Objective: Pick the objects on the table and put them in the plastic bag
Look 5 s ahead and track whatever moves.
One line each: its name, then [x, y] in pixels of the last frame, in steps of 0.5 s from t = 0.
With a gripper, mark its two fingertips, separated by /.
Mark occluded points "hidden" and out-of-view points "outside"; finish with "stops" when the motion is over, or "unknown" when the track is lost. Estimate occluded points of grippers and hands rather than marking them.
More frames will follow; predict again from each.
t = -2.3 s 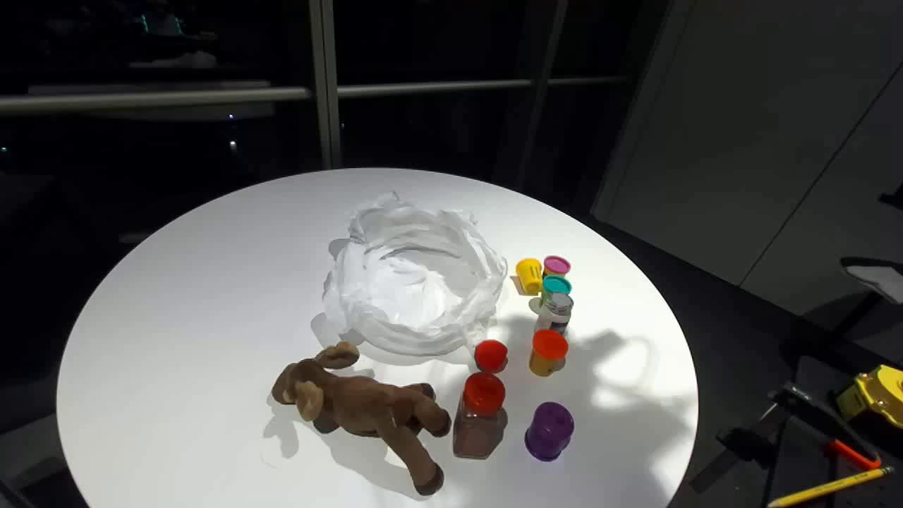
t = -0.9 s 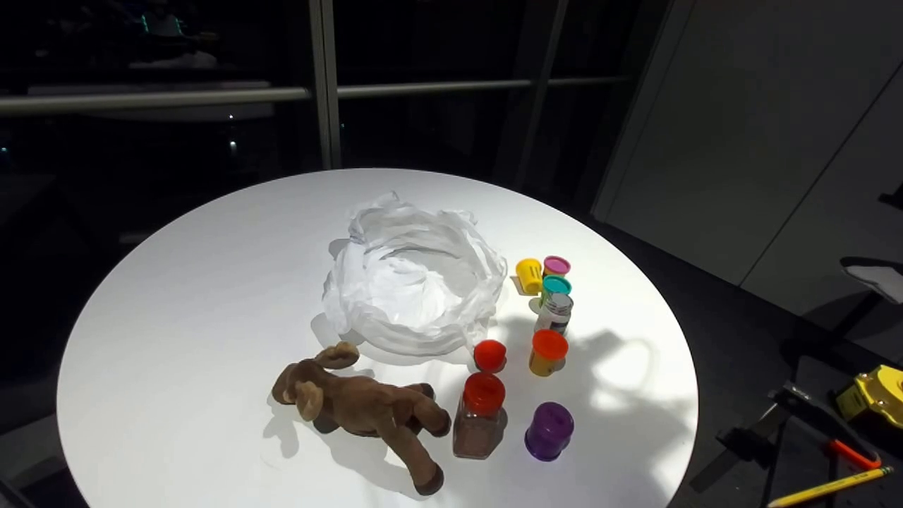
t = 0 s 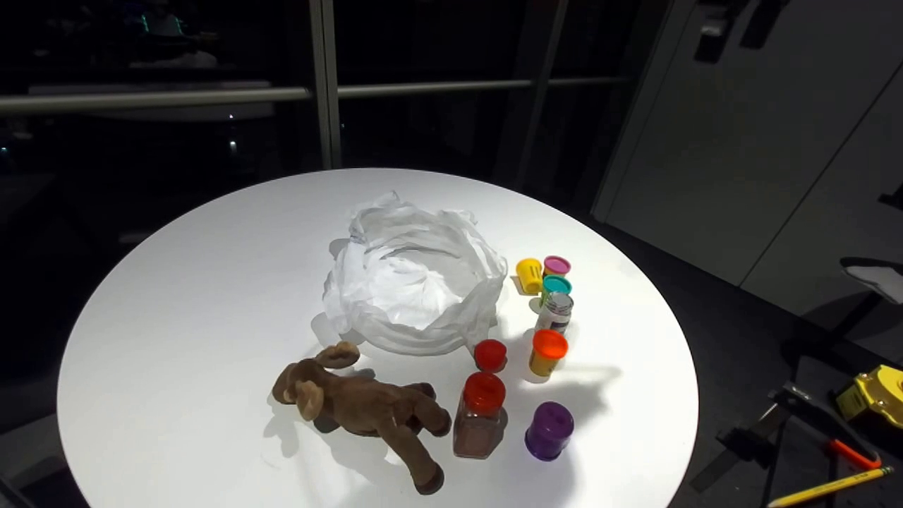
white pill bottle with purple label: [555, 315] [555, 315] [555, 315] [555, 315] [556, 304] [558, 293] [545, 267] [475, 249] [405, 230] [405, 245] [405, 260]
gripper: [743, 50]/[702, 64] [641, 169]/[597, 183] [612, 261]/[564, 272] [585, 306]/[540, 321] [575, 302]/[532, 316] [567, 305]/[542, 313] [565, 244]/[537, 252] [478, 206]/[446, 212] [421, 219]/[392, 222] [417, 256]/[391, 261] [432, 222]/[382, 228]

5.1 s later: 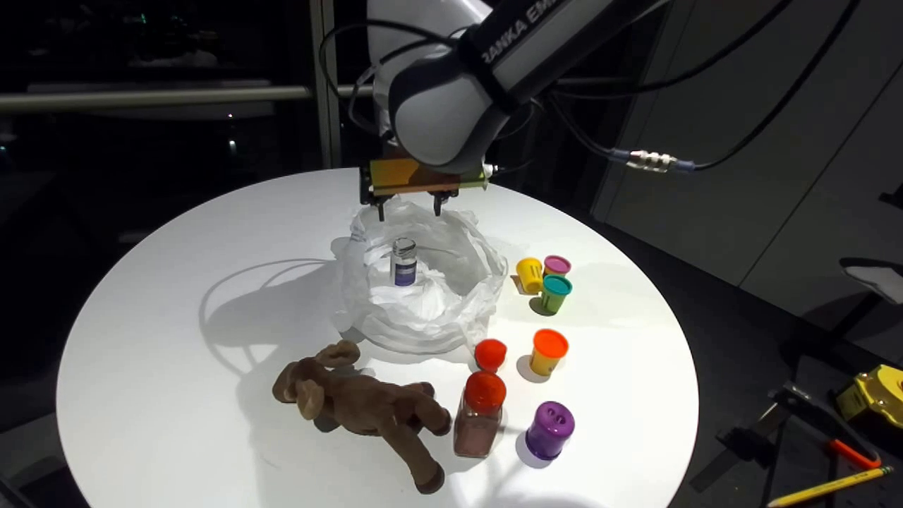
yellow dough tub with orange lid: [547, 353] [547, 353] [547, 353] [547, 353] [547, 353] [547, 353] [550, 354] [559, 346] [528, 279] [472, 234] [448, 263]
gripper: [434, 213]/[384, 218] [518, 177]/[464, 184] [604, 223]/[556, 239] [609, 306]/[564, 328] [596, 331]/[556, 360] [589, 331]/[548, 357] [571, 337]/[530, 364] [559, 335]/[536, 348] [554, 274]/[526, 284] [479, 217]/[448, 222] [458, 259]/[430, 265]

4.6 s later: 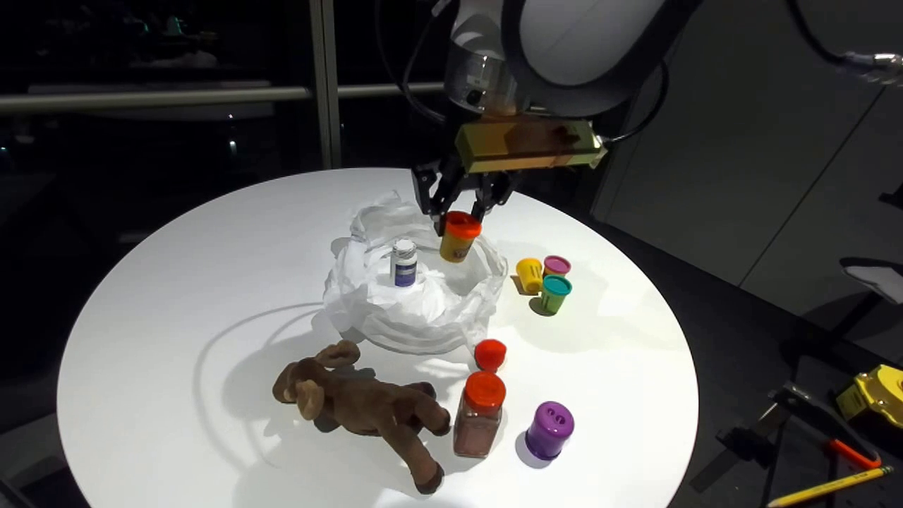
yellow dough tub with orange lid: [460, 236] [446, 267] [446, 248] [443, 249] stops
gripper: [471, 228]/[440, 233] [457, 260]/[430, 265] [460, 244]/[434, 246] [459, 242]/[434, 242] [461, 241]/[425, 240] [460, 204]/[416, 199] [477, 173]/[424, 172] [537, 235]/[479, 243] [616, 325]/[578, 360] [621, 332]/[584, 370] [624, 344]/[589, 384]

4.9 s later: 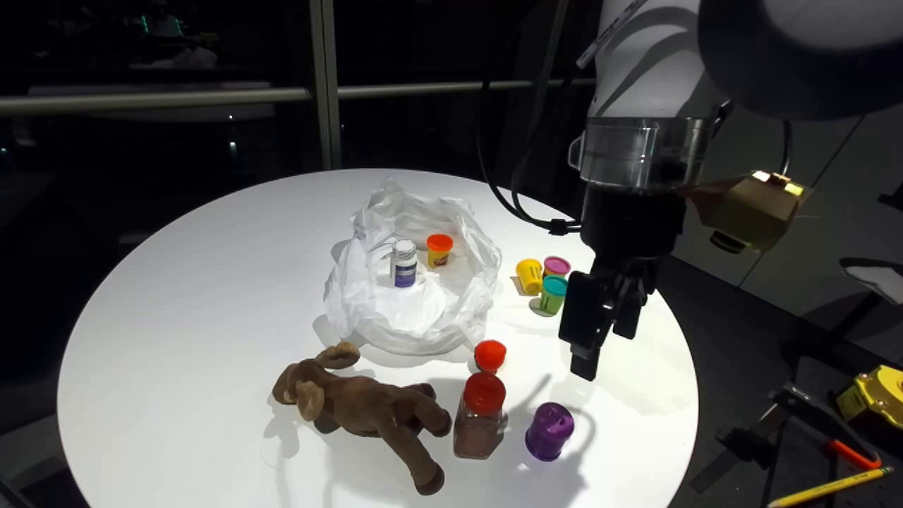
purple plastic cup: [549, 430] [549, 430] [549, 430] [550, 430] [560, 421] [557, 396] [499, 311] [452, 282] [440, 283] [449, 281] [453, 282]
gripper: [622, 334]/[586, 372] [615, 386]/[579, 436] [592, 400]/[549, 449] [584, 406]/[539, 452] [559, 417]/[531, 442] [577, 393]/[551, 411] [525, 297]/[493, 306] [454, 278]/[422, 280] [454, 288]/[427, 287] [463, 277]/[438, 274] [469, 285]/[438, 283]

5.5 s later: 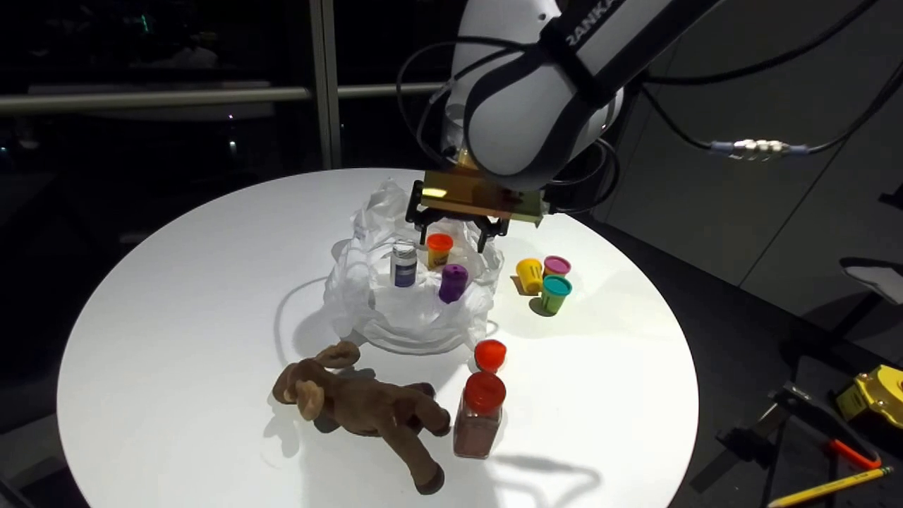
spice jar with red lid: [480, 415] [480, 415] [480, 415] [480, 415] [475, 406] [473, 399] [471, 396] [453, 344] [428, 270] [418, 245] [417, 215]
gripper: [477, 249]/[425, 242] [507, 295]/[437, 295] [526, 362]/[449, 373] [532, 409]/[457, 419] [495, 407]/[456, 409] [510, 383]/[440, 393] [497, 388]/[450, 397] [479, 347]/[438, 350] [447, 250]/[408, 244] [437, 249]/[405, 239] [435, 212]/[407, 199]

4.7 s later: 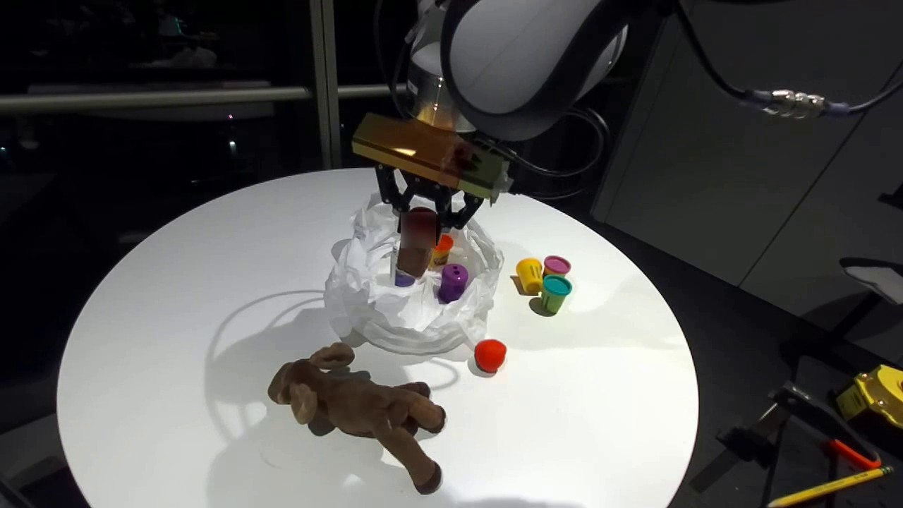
white pill bottle with purple label: [405, 262] [405, 262] [405, 262] [405, 262] [405, 262] [393, 290] stops
spice jar with red lid: [416, 243] [418, 200] [420, 199] [414, 208] [406, 220] [398, 242] stops
gripper: [435, 241]/[404, 230] [433, 200]/[406, 187] [428, 199]/[404, 186] [436, 209]/[413, 198] [421, 216]/[397, 205] [412, 242]/[388, 233] [406, 241]/[383, 232] [419, 243]/[382, 233] [429, 217]/[379, 206] [464, 249]/[404, 249] [526, 336]/[473, 356]

